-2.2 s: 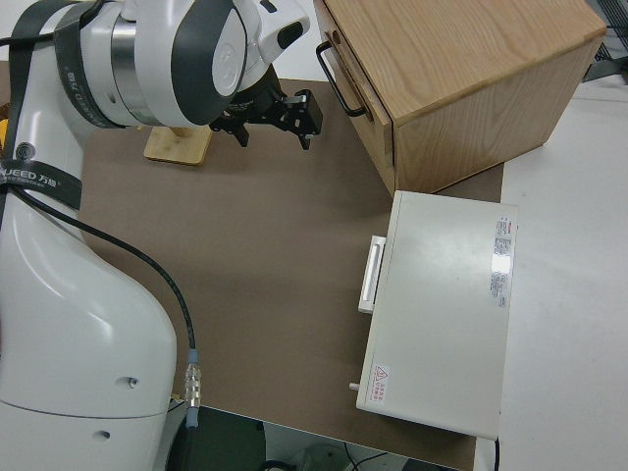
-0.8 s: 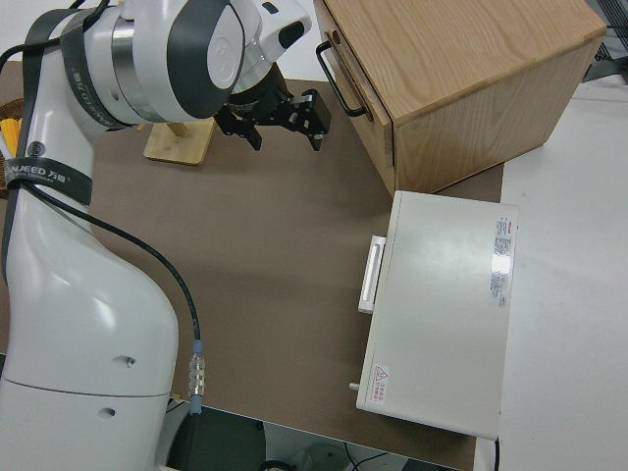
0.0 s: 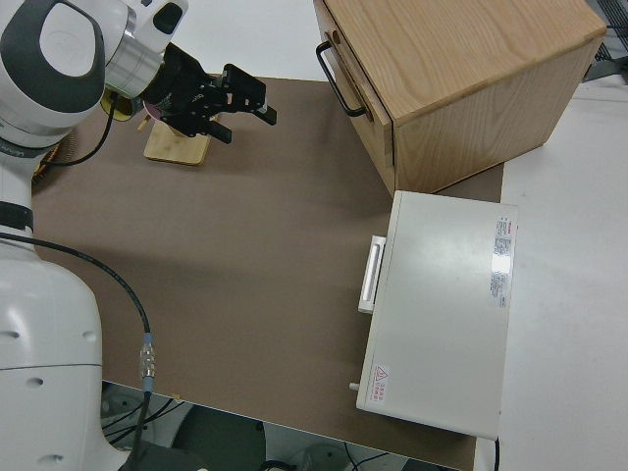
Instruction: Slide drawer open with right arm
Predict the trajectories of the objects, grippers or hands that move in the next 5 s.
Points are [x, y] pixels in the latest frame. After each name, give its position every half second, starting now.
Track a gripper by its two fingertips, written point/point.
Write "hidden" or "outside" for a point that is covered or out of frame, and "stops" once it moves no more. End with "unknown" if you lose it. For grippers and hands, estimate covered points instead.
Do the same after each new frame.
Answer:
black two-finger gripper: [274, 120]/[229, 138] [266, 115]/[236, 140] [258, 111]/[243, 143] [252, 105]/[250, 142] [254, 92]/[257, 131] [268, 81]/[274, 119] [282, 69]/[290, 108] [297, 59]/[307, 98] [318, 57]/[328, 93] [330, 62]/[337, 84] [328, 70]/[331, 79]

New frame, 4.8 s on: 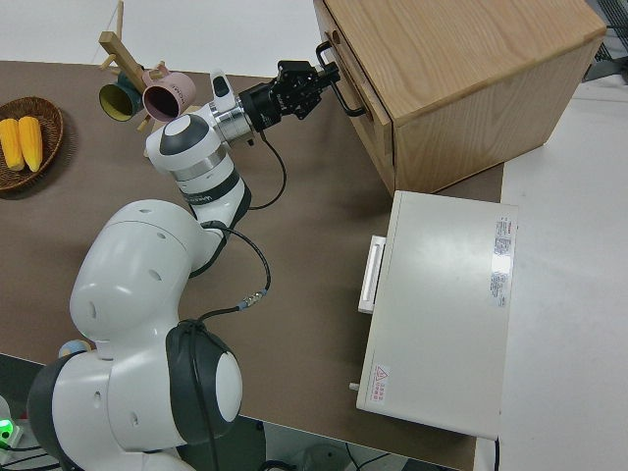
wooden drawer with black handle: [414, 67] [398, 74] [377, 82] [332, 102] [305, 114] [296, 118] stops
small green carton: hidden hidden [356, 105] [308, 126] [280, 139] [271, 143] stops
black two-finger gripper: [335, 68]/[338, 77] [319, 75]/[322, 83] [299, 83]/[303, 92] [251, 105]/[255, 115] [223, 119]/[227, 128] [211, 124]/[217, 137] [204, 127]/[212, 144] [192, 131]/[197, 151] [177, 135]/[178, 157] [163, 139]/[158, 163] [174, 137]/[154, 154]

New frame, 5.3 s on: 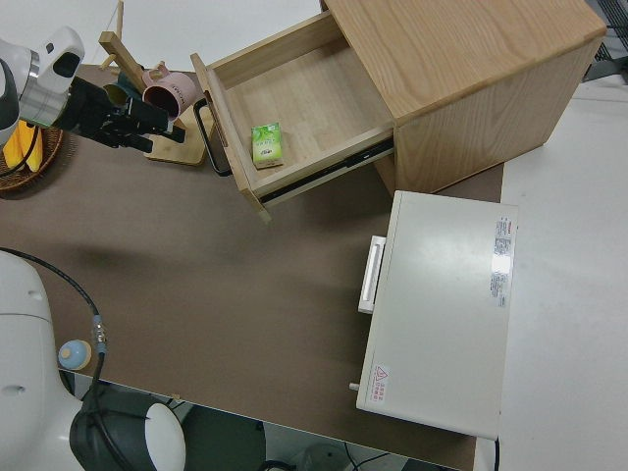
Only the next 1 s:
black two-finger gripper: [182, 135]/[151, 147] [242, 138]/[197, 143] [301, 140]/[243, 138]

